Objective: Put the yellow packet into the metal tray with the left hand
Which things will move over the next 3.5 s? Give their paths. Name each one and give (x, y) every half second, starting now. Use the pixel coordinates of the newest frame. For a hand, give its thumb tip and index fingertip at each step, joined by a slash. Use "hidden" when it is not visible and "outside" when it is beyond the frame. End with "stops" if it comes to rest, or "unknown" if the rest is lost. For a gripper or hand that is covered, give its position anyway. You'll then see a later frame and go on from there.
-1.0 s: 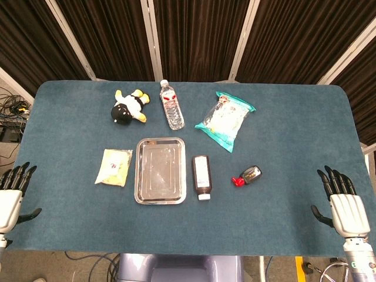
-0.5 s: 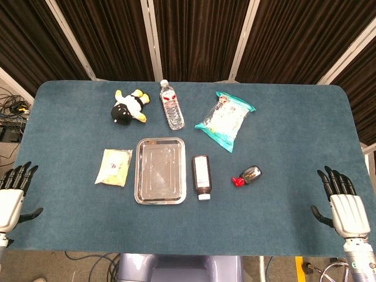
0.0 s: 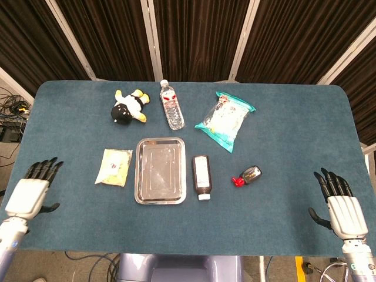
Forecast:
yellow packet: (115, 167) (115, 167) (115, 167) (115, 168) (107, 160) (136, 166) (152, 173) (154, 176)
left robot hand: (59, 204)/(63, 162) (87, 191)/(96, 153) (107, 186)/(116, 153) (109, 180)/(115, 158) (98, 176)/(106, 154) (127, 179)/(134, 159) (130, 181)/(139, 149) (84, 193)/(86, 151)

